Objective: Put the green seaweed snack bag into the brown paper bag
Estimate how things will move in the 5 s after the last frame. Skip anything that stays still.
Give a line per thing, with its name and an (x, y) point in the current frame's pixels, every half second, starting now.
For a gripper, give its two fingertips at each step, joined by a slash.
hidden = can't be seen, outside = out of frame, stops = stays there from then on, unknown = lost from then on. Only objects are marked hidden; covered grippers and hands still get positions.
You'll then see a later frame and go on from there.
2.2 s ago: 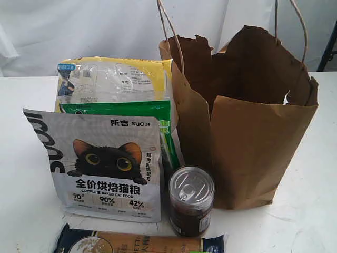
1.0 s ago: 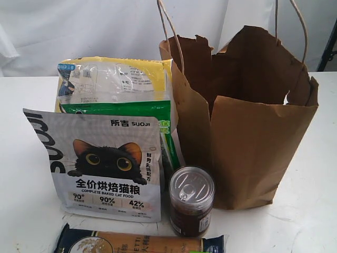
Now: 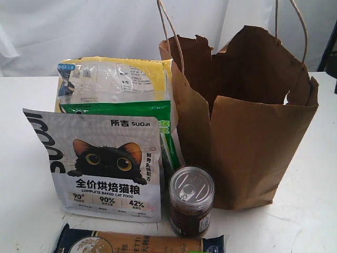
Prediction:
robot's right gripper: (333, 66)/(333, 66) (293, 73)/(293, 73) (242, 59)/(242, 59) (181, 87)/(187, 79) (165, 115)/(178, 83) (163, 90)/(178, 66) (151, 114)/(165, 91) (152, 112)/(165, 88) (170, 129)/(182, 105) (176, 147)/(191, 124) (179, 162)/(195, 142)

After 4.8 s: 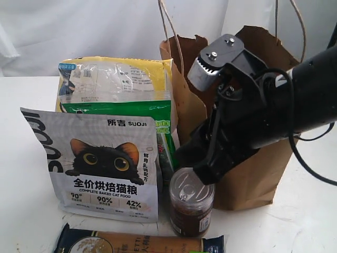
green seaweed snack bag: (122, 140) (122, 140) (122, 140) (122, 140) (122, 140) (122, 140) (122, 139) (123, 136) (122, 134) (123, 135) (134, 119)
brown paper bag: (239, 120) (237, 119) (242, 120) (240, 120) (241, 120) (248, 115) (239, 114) (236, 109) (230, 104) (229, 103) (233, 103)
yellow and white pouch: (116, 114) (116, 114) (116, 114) (116, 114) (116, 114) (116, 114) (116, 114) (115, 113) (115, 113) (115, 113) (108, 105)
robot's right gripper: (178, 161)/(194, 141) (182, 162)/(198, 142) (195, 135)/(211, 107) (171, 176)/(181, 140) (165, 171)/(178, 147) (171, 146)/(185, 126) (166, 143)/(181, 124) (160, 140)/(171, 126) (145, 128)/(156, 114) (149, 129)/(150, 127) (158, 108)/(159, 107)

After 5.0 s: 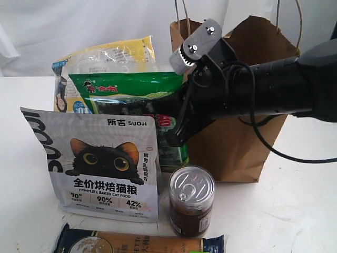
green seaweed snack bag: (134, 119) (152, 116) (170, 114) (183, 83) (196, 44) (214, 19) (236, 3) (231, 31) (226, 60) (226, 72) (225, 92)
yellow and white pouch: (108, 105) (104, 109) (99, 113) stops
robot's right gripper: (158, 108)/(159, 107) (171, 88)/(172, 87) (191, 105)/(192, 104) (213, 84)/(214, 83) (228, 17)/(229, 16) outside outside (253, 17)/(255, 17) (244, 53)/(245, 53) (232, 59)/(257, 48) (235, 37)/(265, 27)

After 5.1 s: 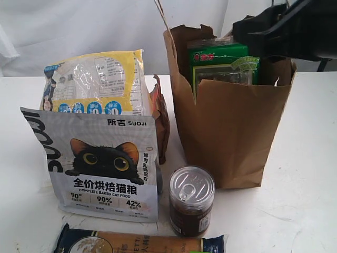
robot's right gripper: (237, 31)/(267, 23) (228, 75)/(228, 75) (246, 125)/(246, 125) (257, 124)/(257, 124) (310, 84)/(310, 84) outside outside outside outside stops

